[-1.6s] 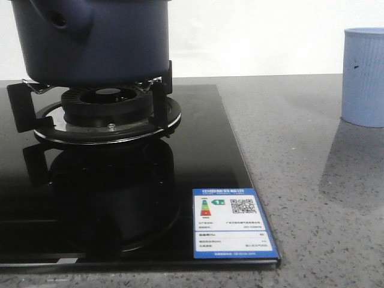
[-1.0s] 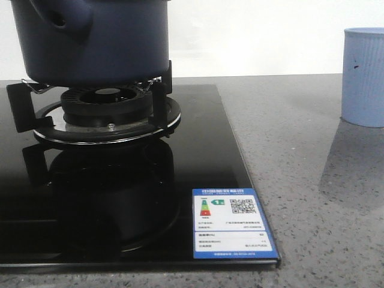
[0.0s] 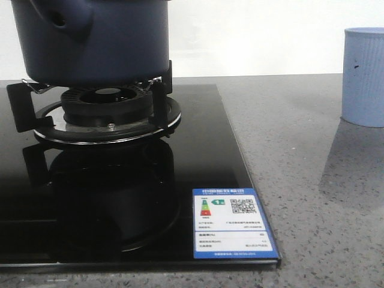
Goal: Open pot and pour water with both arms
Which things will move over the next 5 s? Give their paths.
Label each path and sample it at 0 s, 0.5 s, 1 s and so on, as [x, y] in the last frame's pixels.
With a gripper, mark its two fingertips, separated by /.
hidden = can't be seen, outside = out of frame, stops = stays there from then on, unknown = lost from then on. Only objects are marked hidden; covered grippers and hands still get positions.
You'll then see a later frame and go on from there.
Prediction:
light blue ribbed cup: [366, 77] [366, 77] [366, 77] [366, 77] [366, 77] [366, 77] [367, 77] [367, 77] [368, 76] [368, 75] [347, 35]
right black gripper: outside outside outside outside [373, 84]/[383, 81] [361, 88]/[383, 83] [349, 93]/[383, 88] [342, 94]/[383, 90] [340, 94]/[383, 92] [340, 93]/[383, 91] [314, 48]/[372, 43]

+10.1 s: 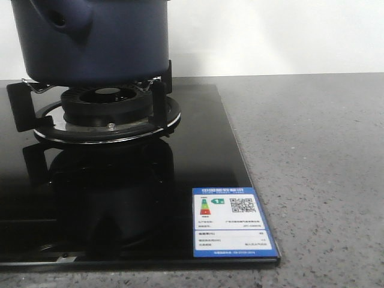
light blue ribbed cup: hidden hidden hidden [373, 56] [370, 66] [369, 72] [369, 74] [368, 76] stops
right black gripper: outside outside outside [346, 83]/[383, 78] [342, 90]/[383, 85] [340, 96]/[383, 90] [345, 95]/[383, 90] [354, 94]/[383, 90] [371, 92]/[383, 90] outside outside

